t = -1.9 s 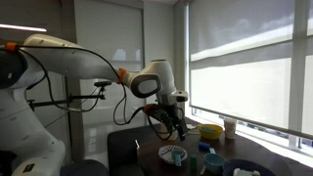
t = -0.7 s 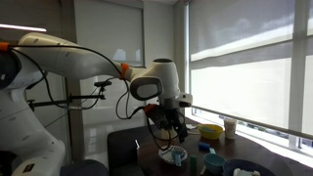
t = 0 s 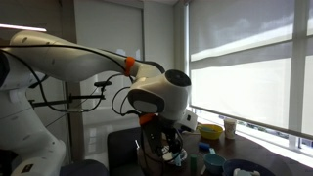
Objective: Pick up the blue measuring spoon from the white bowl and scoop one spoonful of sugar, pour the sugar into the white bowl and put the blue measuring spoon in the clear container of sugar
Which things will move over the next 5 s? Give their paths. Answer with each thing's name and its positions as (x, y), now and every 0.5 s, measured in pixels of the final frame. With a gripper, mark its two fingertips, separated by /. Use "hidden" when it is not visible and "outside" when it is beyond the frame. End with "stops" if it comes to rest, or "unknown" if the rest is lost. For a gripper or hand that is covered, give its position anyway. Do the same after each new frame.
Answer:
gripper: (171, 151)/(162, 134) (171, 151)/(162, 133) (171, 151)/(162, 133) (171, 151)/(162, 133) (163, 152)/(153, 134) (158, 174)/(152, 154) outside/(162, 165) outside/(169, 158) outside/(170, 156) (174, 174)/(169, 151) (180, 172)/(177, 150)

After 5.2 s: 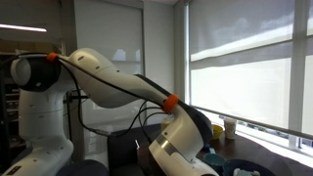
gripper: (182, 174)/(179, 152) (182, 174)/(180, 152) (182, 174)/(179, 153) (178, 172)/(176, 151) (176, 170)/(174, 149) (178, 166)/(175, 146) (178, 166)/(175, 146) (177, 160)/(175, 149) (176, 155)/(176, 153) (169, 147)/(169, 145) (163, 133)/(162, 131)

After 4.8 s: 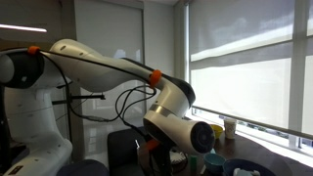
blue measuring spoon: hidden hidden hidden (173, 107) (171, 106) (169, 104) (167, 102) (168, 106) (169, 110) (170, 114) (169, 117)
gripper: (163, 139)/(163, 138) (163, 130)/(162, 128) (162, 113)/(161, 112) (172, 104)/(171, 104) (170, 103)/(169, 103) (166, 95)/(164, 95) (167, 96)/(166, 96) (168, 100)/(167, 100) (169, 105)/(168, 105) (170, 108)/(169, 108) (170, 110)/(169, 110)

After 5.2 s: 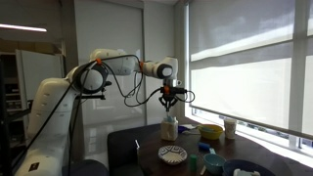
blue measuring spoon: (169, 118) (167, 118) (167, 117) (168, 115) (168, 110) (169, 105) (172, 101) (171, 103) hidden hidden hidden
gripper: (169, 111)/(167, 111) (167, 112)/(166, 111) (169, 110)/(168, 110) (170, 110)/(169, 109) (170, 106)/(170, 105) (172, 102)/(171, 101) (176, 98)/(175, 97) (175, 101)/(174, 100) (168, 106)/(168, 105) (166, 110)/(165, 109) (164, 111)/(164, 110)

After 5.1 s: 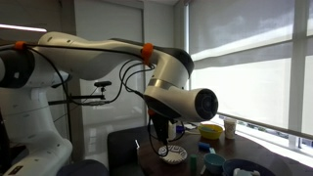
gripper: (164, 112)/(164, 110) (167, 121)/(167, 119) (167, 131)/(166, 129) (169, 139)/(169, 137) (173, 142)/(172, 140) (174, 145)/(174, 143) (175, 146)/(174, 145) (177, 144)/(176, 143) (176, 141)/(175, 141) (177, 139)/(176, 138) (176, 138)/(175, 138)

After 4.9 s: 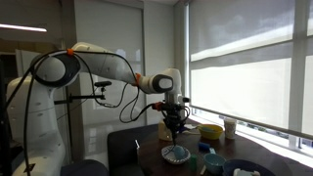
blue measuring spoon: (179, 150) (180, 149) (180, 147) (178, 144) (172, 133) (172, 124) (172, 117) (168, 110) (168, 108) (168, 110) (169, 114)
gripper: (176, 138)/(175, 138) (176, 136)/(175, 136) (174, 135)/(173, 135) (173, 132)/(171, 132) (167, 123)/(166, 123) (171, 111)/(170, 111) (173, 108)/(171, 108) (167, 105)/(166, 104) (168, 103)/(167, 103) (169, 106)/(168, 105) (170, 109)/(169, 109)

